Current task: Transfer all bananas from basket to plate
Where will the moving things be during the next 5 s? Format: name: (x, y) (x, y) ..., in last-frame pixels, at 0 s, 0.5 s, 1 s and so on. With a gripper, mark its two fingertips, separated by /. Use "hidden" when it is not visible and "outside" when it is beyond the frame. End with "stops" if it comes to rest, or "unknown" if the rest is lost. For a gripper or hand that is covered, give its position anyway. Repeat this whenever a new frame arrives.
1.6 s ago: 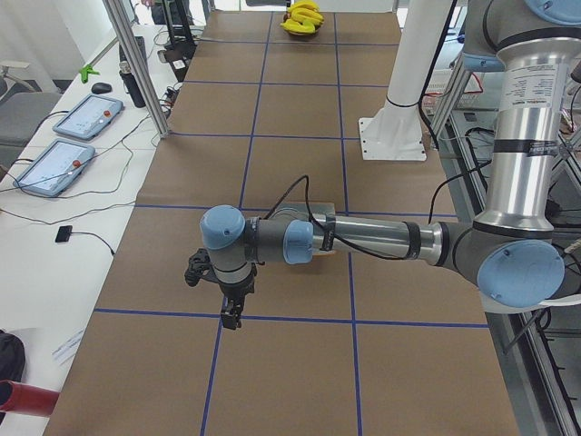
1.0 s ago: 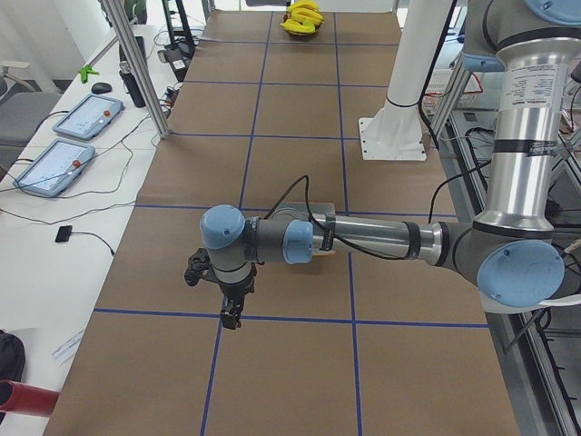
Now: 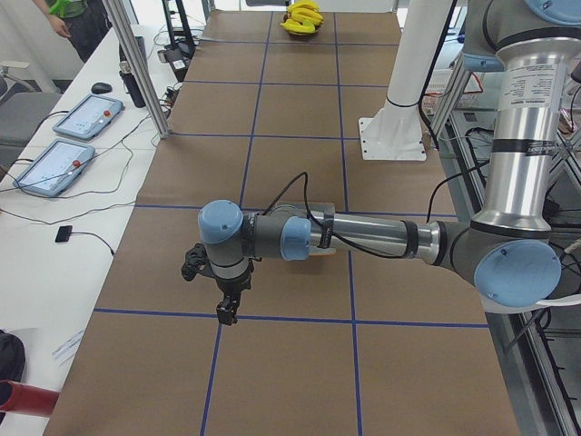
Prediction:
robot's left gripper: (233, 320)/(246, 289) (226, 314)/(241, 284) (222, 311)/(238, 282) (222, 310)/(238, 281) (220, 306)/(236, 277) (219, 303)/(235, 274) (217, 299)/(234, 270) (216, 292)/(233, 264) (216, 285)/(233, 257) stops
robot's right gripper: (288, 4)/outside (289, 5)/outside (290, 5)/outside outside outside outside (300, 4)/outside stops

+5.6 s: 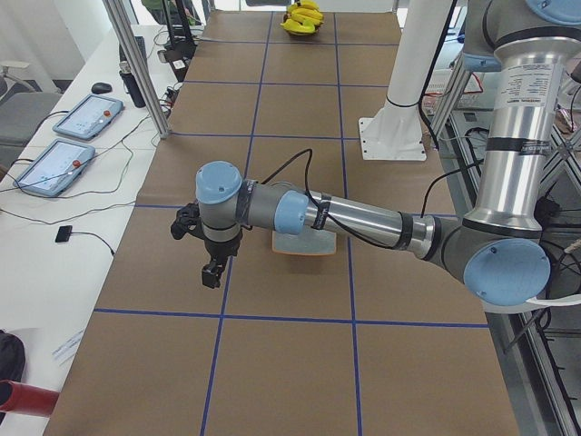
yellow banana: (303, 6) (303, 6) (303, 6) (303, 6) (302, 6) (302, 6) (297, 2) (294, 0) hidden (255, 4) (258, 23)
robot's left gripper: (216, 284)/(233, 256) (216, 284)/(233, 256) (216, 284)/(233, 256) (216, 284)/(233, 256) (217, 285)/(233, 256) (216, 284)/(233, 256) (217, 284)/(233, 256) (217, 284)/(233, 255) (209, 266)/(222, 238) (201, 219)/(211, 192) (215, 168)/(222, 144)
robot's right gripper: (300, 4)/outside (300, 4)/outside (301, 4)/(299, 0) (303, 5)/(300, 1) (303, 6)/(301, 2) (303, 6)/(302, 3) (302, 4)/(300, 2) outside outside (258, 5)/(260, 4) (256, 27)/(258, 27)

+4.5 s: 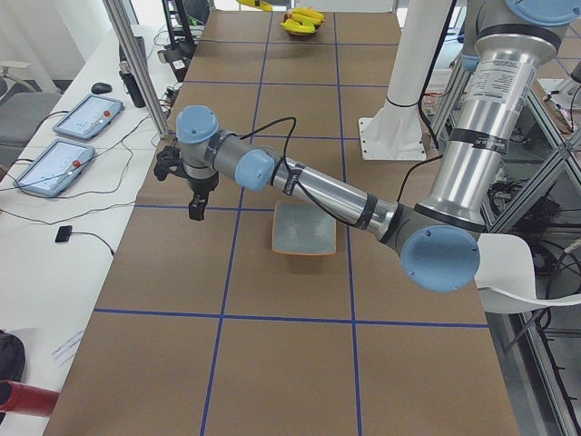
yellow banana: (255, 4) (258, 23) (261, 43) (265, 60) (273, 69) (277, 71) (280, 72) (282, 73) (282, 73) hidden hidden
robot's left gripper: (201, 217)/(211, 191) (215, 167)/(222, 143) (228, 140)/(233, 116) (246, 122)/(252, 99) (268, 103)/(274, 81) (282, 93)/(287, 70) (284, 87)/(287, 64) (284, 86)/(288, 63) (287, 85)/(291, 63) (289, 85)/(293, 62) (293, 86)/(296, 63)
robot's right gripper: (258, 5)/(260, 5) (256, 27)/(258, 27) (260, 47)/(262, 47) (270, 63)/(271, 63) (275, 73)/(276, 72) (280, 76)/(280, 75) stops

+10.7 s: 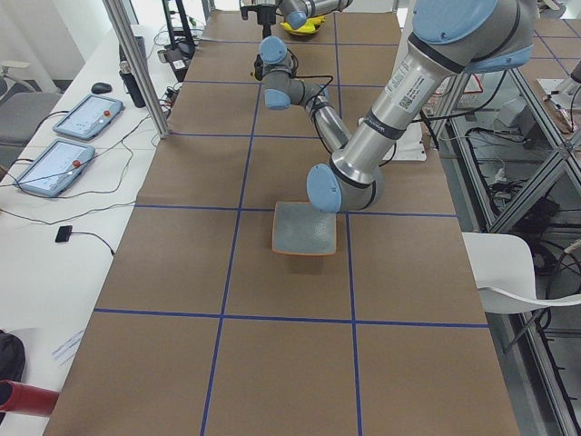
yellow banana: hidden hidden (241, 144) (255, 154) (280, 173) (287, 188) (292, 202) (297, 216) (299, 221) (300, 224) (300, 225)
robot's left gripper: (292, 88)/(294, 79) (271, 105)/(271, 95) (262, 142)/(261, 132) (275, 160)/(275, 151) (297, 182)/(298, 174) (313, 201)/(313, 194) (317, 215)/(318, 209) (316, 225)/(318, 218) (316, 227)/(318, 219) (312, 225)/(315, 209) (278, 204)/(281, 187)
robot's right gripper: (268, 55)/(268, 57) (254, 40)/(258, 41) (245, 36)/(250, 35) (243, 40)/(248, 37) (245, 43)/(250, 39) (248, 42)/(250, 36) (251, 41)/(252, 33) (252, 41)/(252, 33) (252, 41)/(252, 33) (252, 41)/(253, 33) (254, 36)/(253, 28)

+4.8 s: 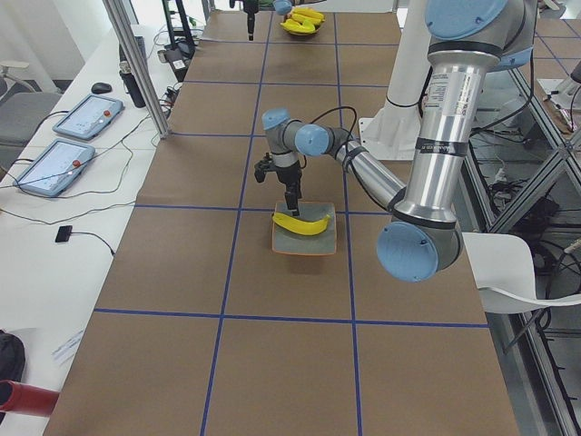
robot's left gripper: (295, 214)/(298, 198) (260, 198)/(264, 180) (248, 192)/(253, 175) (247, 190)/(252, 173) (247, 187)/(253, 170) (249, 184)/(254, 166) (249, 181)/(254, 163) (247, 177)/(253, 159) (246, 172)/(252, 153) stops
robot's right gripper: (252, 39)/(253, 31) (257, 27)/(255, 19) (269, 14)/(267, 6) (277, 13)/(276, 4) (288, 8)/outside (299, 2)/outside (309, 5)/outside (311, 8)/(312, 2) (315, 11)/(316, 6) stops

